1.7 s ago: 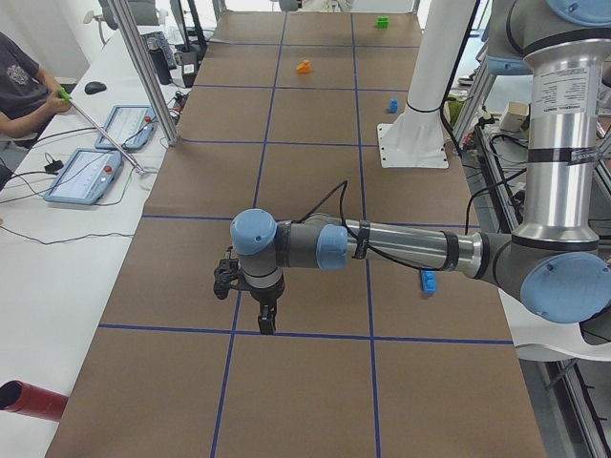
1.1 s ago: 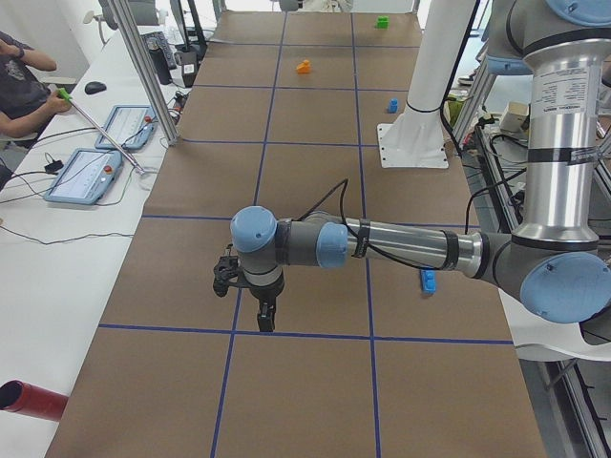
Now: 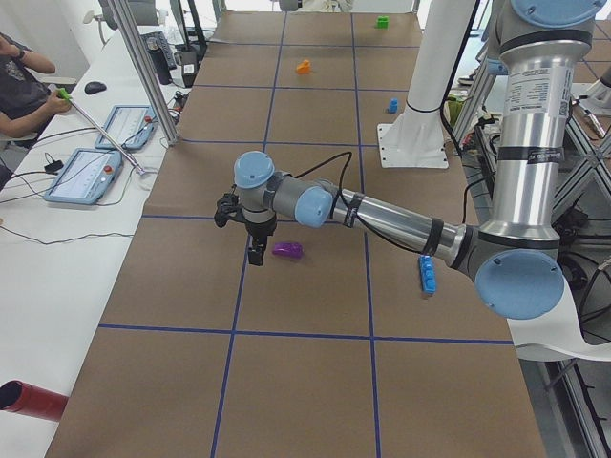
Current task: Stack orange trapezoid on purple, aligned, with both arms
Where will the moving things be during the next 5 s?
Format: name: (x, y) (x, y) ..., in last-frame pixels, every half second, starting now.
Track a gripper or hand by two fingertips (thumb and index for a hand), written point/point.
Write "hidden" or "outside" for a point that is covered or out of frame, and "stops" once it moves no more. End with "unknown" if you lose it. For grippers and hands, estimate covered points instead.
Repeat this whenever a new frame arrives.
purple trapezoid block: (287, 250) (287, 250) (287, 250) (286, 250) (281, 229) (275, 207) (272, 185) (273, 162) (273, 139) stops
left gripper: (255, 265)/(259, 253) (274, 261)/(277, 250) (291, 258)/(294, 248) (294, 259)/(296, 250) (288, 238)/(291, 229) (283, 215)/(286, 207) (279, 192)/(283, 184) (277, 168)/(282, 161) (275, 144)/(281, 138) (272, 136)/(282, 129) (269, 134)/(283, 126)
hand on the left: (3, 44)/(0, 50) (3, 44)/(0, 50) (3, 46)/(0, 51) (7, 57)/(2, 64) (25, 71)/(24, 77) (44, 85)/(47, 90) (53, 93)/(59, 96) stops

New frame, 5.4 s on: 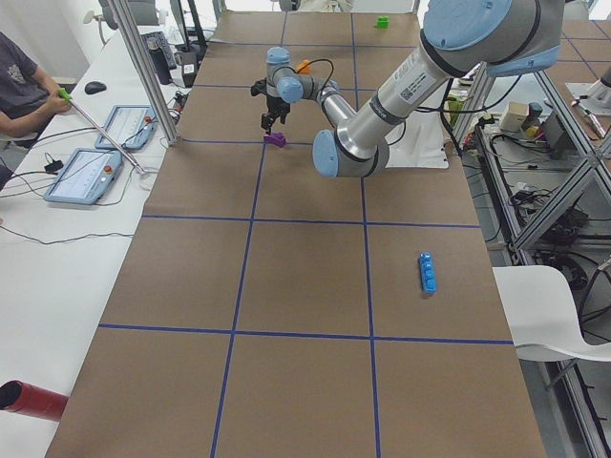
left gripper: (267, 133)/(284, 124) (265, 131)/(282, 121) (262, 128)/(280, 117) (261, 127)/(279, 115) (261, 128)/(279, 115) (262, 129)/(280, 117) (262, 132)/(279, 120) (254, 146)/(273, 133) (235, 178)/(258, 164) (220, 207)/(246, 191) (221, 217)/(248, 201)
right gripper: outside outside outside (306, 57)/(306, 51) (306, 63)/(306, 57) (305, 68)/(305, 62) (302, 66)/(302, 61) (295, 70)/(295, 65) (281, 85)/(281, 81) (271, 100)/(271, 95) (275, 110)/(275, 105)

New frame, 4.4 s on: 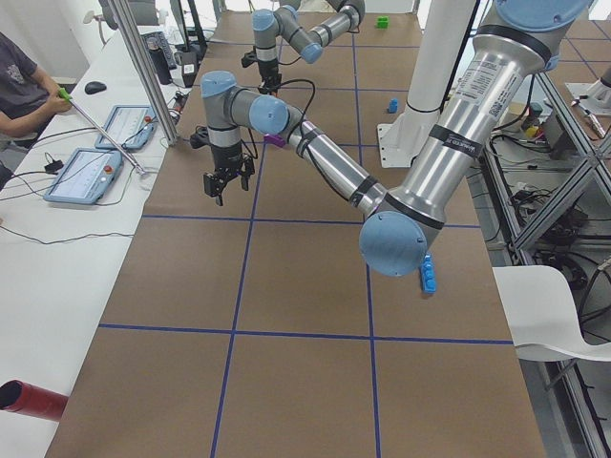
left gripper: (220, 205)/(245, 190) (221, 216)/(247, 199) (223, 226)/(249, 208) (224, 231)/(250, 213) stops
right gripper: (270, 98)/(270, 94) (274, 108)/(274, 103) (278, 118)/(278, 113) (279, 124)/(279, 118) (279, 126)/(279, 120) (278, 128)/(278, 123) (278, 130)/(278, 124) (279, 131)/(279, 125) (280, 132)/(280, 127) stops

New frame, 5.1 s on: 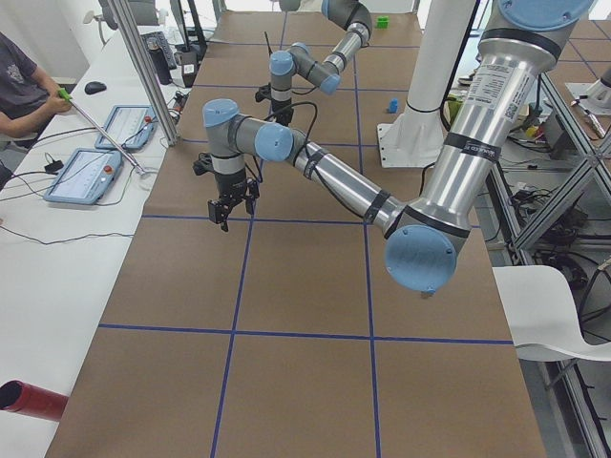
left gripper: (225, 231)/(251, 214) (225, 230)/(251, 213) (225, 229)/(251, 212) (224, 233)/(250, 215) (218, 254)/(244, 232) (214, 279)/(241, 252) (215, 309)/(242, 280) (227, 324)/(244, 308) (237, 335)/(247, 328) (246, 337)/(254, 329) (251, 338)/(259, 330)
right gripper: (282, 136)/(282, 131) (281, 133)/(281, 126) (280, 130)/(280, 122) (278, 117)/(278, 109) (276, 75)/(277, 68) (280, 38)/(281, 32) (294, 17)/(295, 12) (301, 15)/(301, 10) (306, 14)/(306, 9) stops

